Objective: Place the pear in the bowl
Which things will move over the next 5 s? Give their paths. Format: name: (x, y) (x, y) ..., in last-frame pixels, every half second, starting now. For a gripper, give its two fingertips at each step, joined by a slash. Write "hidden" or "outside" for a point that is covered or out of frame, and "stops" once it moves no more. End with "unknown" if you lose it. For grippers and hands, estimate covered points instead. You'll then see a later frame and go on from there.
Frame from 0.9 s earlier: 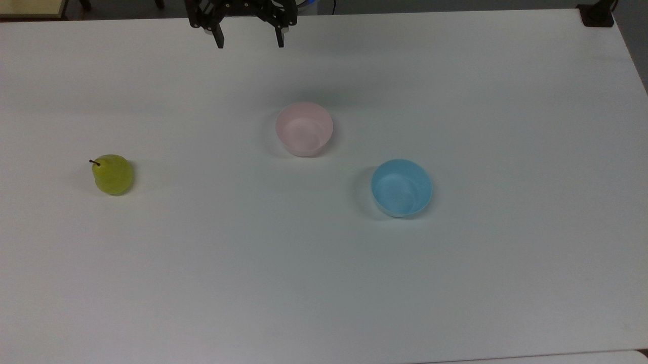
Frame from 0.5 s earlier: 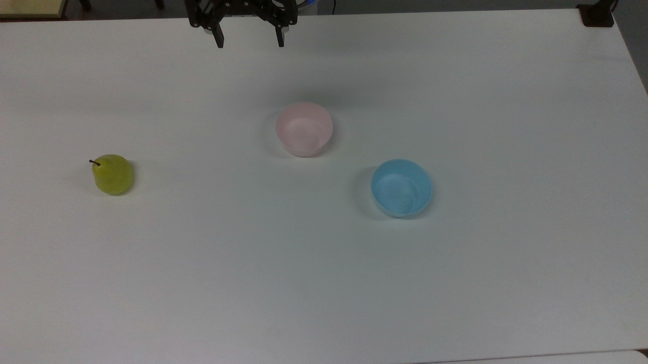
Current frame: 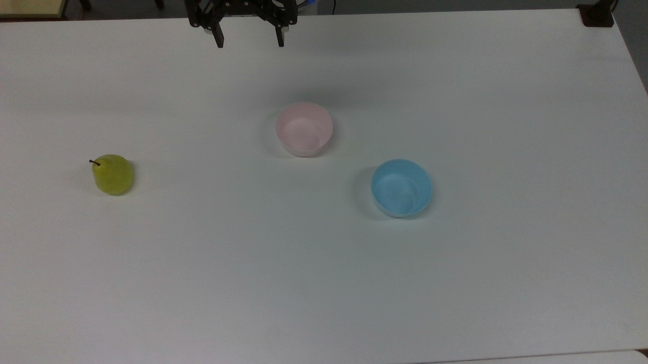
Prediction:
green pear: (113, 175) (113, 175) (113, 175) (113, 175) (113, 175) (113, 175) (112, 176) (108, 174) (111, 149) (150, 100) (218, 79)
gripper: (224, 43)/(279, 42) (193, 46)/(249, 36) (118, 60)/(175, 54) (79, 108)/(135, 105) (75, 149)/(127, 145) (72, 169)/(121, 166) (91, 171)/(121, 168) (91, 171)/(122, 168) (85, 145)/(119, 143) (124, 86)/(160, 79) (195, 73)/(231, 66)

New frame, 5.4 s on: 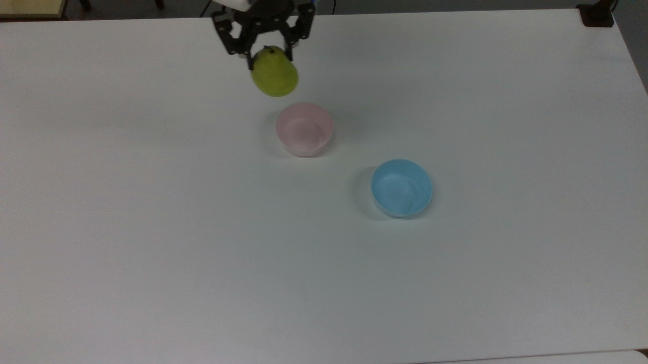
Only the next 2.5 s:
green pear: (274, 72) (306, 98) (308, 118) (306, 131) stops
gripper: (252, 64)/(286, 57) (290, 96)/(320, 89) (290, 113)/(318, 107) (290, 128)/(316, 122) (285, 128)/(320, 121) (268, 101)/(315, 95)

